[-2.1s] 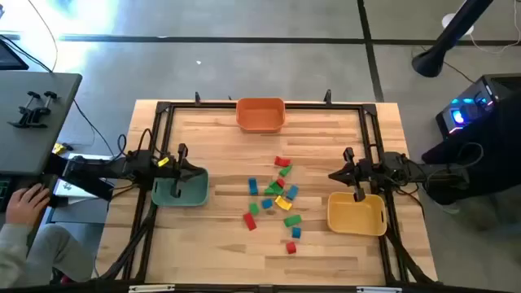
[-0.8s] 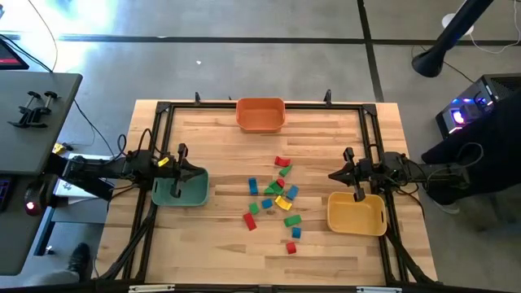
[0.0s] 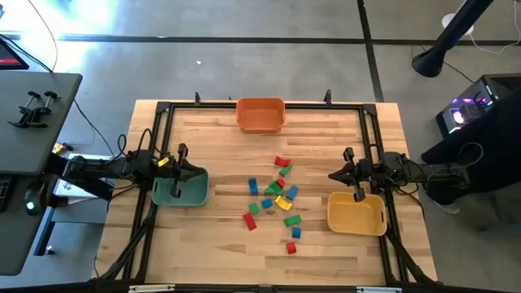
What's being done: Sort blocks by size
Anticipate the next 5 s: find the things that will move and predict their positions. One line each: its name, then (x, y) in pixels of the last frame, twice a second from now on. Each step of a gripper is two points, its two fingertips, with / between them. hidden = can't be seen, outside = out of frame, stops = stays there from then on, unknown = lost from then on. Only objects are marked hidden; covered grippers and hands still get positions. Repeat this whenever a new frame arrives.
long blue block: (253, 186) (253, 186) (253, 186) (253, 186) (253, 186) (253, 186) (235, 184) hidden hidden hidden hidden
robot's left gripper: (205, 172)/(205, 172) (204, 171)/(204, 171) (201, 169)/(201, 169) (227, 160)/(227, 160) (255, 172)/(254, 183) (255, 169)/(257, 178) (255, 171)/(257, 178) (237, 176)/(238, 184) (232, 179)/(233, 190) (240, 179)/(240, 180) (200, 198)/(200, 199)

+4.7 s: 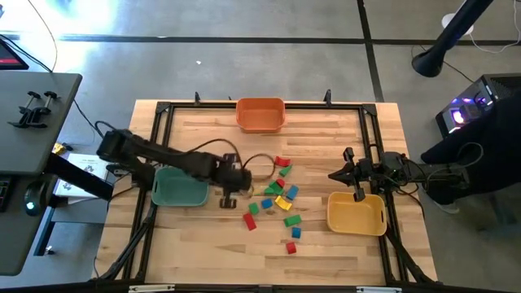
robot's left gripper: (238, 185)/(238, 185) (184, 200)/(184, 200) (182, 187)/(182, 187) (189, 181)/(191, 186) (183, 181)/(187, 190) (228, 175)/(229, 187) (258, 171)/(259, 184) (264, 168)/(265, 180) (261, 156)/(264, 167) (261, 153)/(262, 164) (257, 177)/(256, 188)
robot's right gripper: (328, 177)/(328, 177) (328, 177)/(328, 177) (328, 177)/(328, 177) (328, 177)/(328, 177) (328, 177)/(328, 177) (328, 177)/(328, 177) (328, 177)/(328, 177) (336, 158)/(336, 158) (325, 166)/(325, 165) (298, 165)/(299, 156) (284, 172)/(284, 162)

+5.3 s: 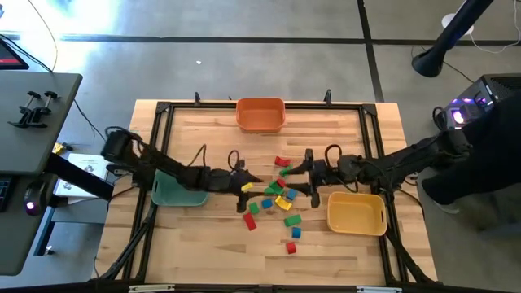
green triangular block: (269, 191) (269, 191) (269, 191) (269, 190) (268, 187) (263, 142) hidden hidden hidden (250, 117) (250, 117)
robot's left gripper: (264, 183)/(265, 193) (270, 185)/(271, 194) (267, 185)/(268, 194) (269, 188)/(270, 195) (271, 192)/(271, 194) (259, 131)/(260, 133) (258, 113)/(260, 114) (258, 112)/(261, 117) (254, 106)/(258, 112) (267, 150)/(268, 157) (262, 172)/(264, 180)
robot's right gripper: (285, 186)/(283, 175) (287, 195)/(286, 184) (288, 198)/(286, 187) (288, 198)/(286, 187) (288, 198)/(287, 188) (288, 199)/(287, 188) (288, 199)/(286, 188) (288, 198)/(287, 188) (288, 199)/(287, 188) (291, 203)/(289, 192) (293, 222)/(289, 210)

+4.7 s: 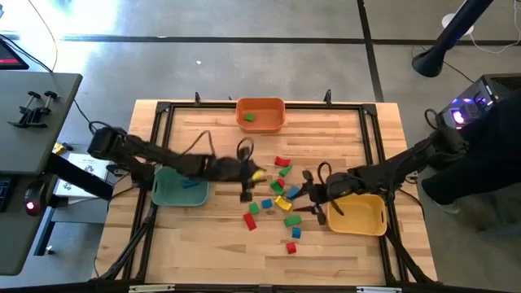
long green block: (292, 221) (292, 220) (292, 219) (296, 219) (314, 218) (343, 215) (350, 214) (352, 215) (353, 215) (353, 215) hidden
robot's left gripper: (266, 172)/(267, 179) (262, 171)/(264, 179) (260, 175)/(262, 182) (261, 175)/(263, 183) (261, 176)/(262, 183) (261, 176)/(263, 183) (261, 175)/(263, 183) (260, 180)/(262, 188) (242, 203)/(242, 211) (264, 197)/(263, 208) (276, 199)/(275, 211)
robot's right gripper: (293, 211)/(290, 201) (291, 228)/(287, 214) (290, 227)/(287, 215) (287, 222)/(286, 215) (322, 226)/(323, 218) (346, 220)/(349, 214) (349, 212)/(355, 201) (308, 210)/(311, 197) (273, 211)/(274, 197) (271, 216)/(273, 201) (276, 215)/(279, 200)

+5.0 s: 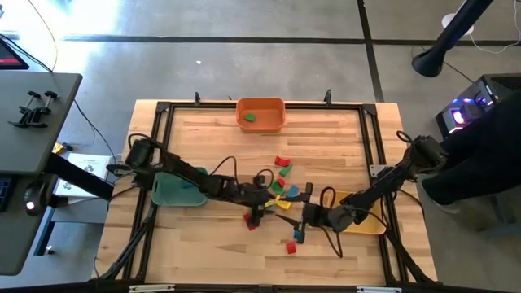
yellow arch block: (282, 203) (282, 203) (283, 203) (283, 203) (282, 203) (281, 202) hidden hidden hidden (188, 192) hidden
robot's left gripper: (276, 199)/(275, 211) (279, 196)/(279, 207) (278, 196)/(279, 203) (281, 191)/(282, 197) (284, 194)/(285, 200) (282, 196)/(282, 197) (259, 184)/(259, 184) (188, 175)/(189, 176) (181, 177)/(182, 178) (179, 177)/(183, 183) (204, 176)/(208, 184)
robot's right gripper: (276, 215)/(279, 200) (284, 218)/(287, 203) (284, 218)/(288, 203) (285, 218)/(288, 204) (285, 219)/(288, 205) (285, 220)/(288, 205) (284, 218)/(287, 204) (279, 211)/(282, 197) (273, 203)/(276, 190) (270, 196)/(273, 182) (288, 186)/(291, 173)

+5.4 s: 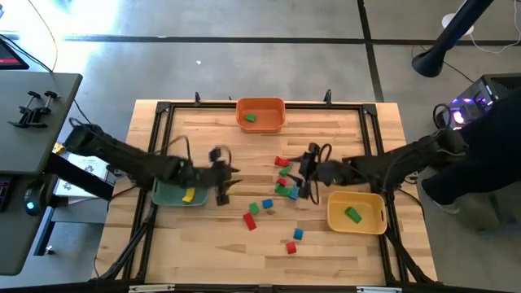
small blue cube: (267, 203) (267, 203) (267, 203) (267, 203) (267, 203) (267, 203) (267, 203) (267, 200) (268, 194) (277, 198) (291, 173)
robot's left gripper: (242, 170)/(243, 178) (248, 120)/(251, 127) (244, 101)/(248, 107) (260, 147)/(261, 154) (247, 193)/(248, 201) (255, 198)/(257, 205) (257, 194)/(259, 201) (257, 194)/(259, 201) (264, 202)/(265, 210) (274, 199)/(273, 210) (262, 171)/(266, 184)
robot's right gripper: (285, 172)/(288, 160) (285, 138)/(289, 126) (286, 124)/(289, 113) (278, 171)/(277, 160) (280, 201)/(278, 189) (270, 212)/(266, 200) (270, 209)/(267, 199) (269, 209)/(267, 202) (269, 198)/(268, 191) (278, 204)/(275, 197) (291, 177)/(291, 170)

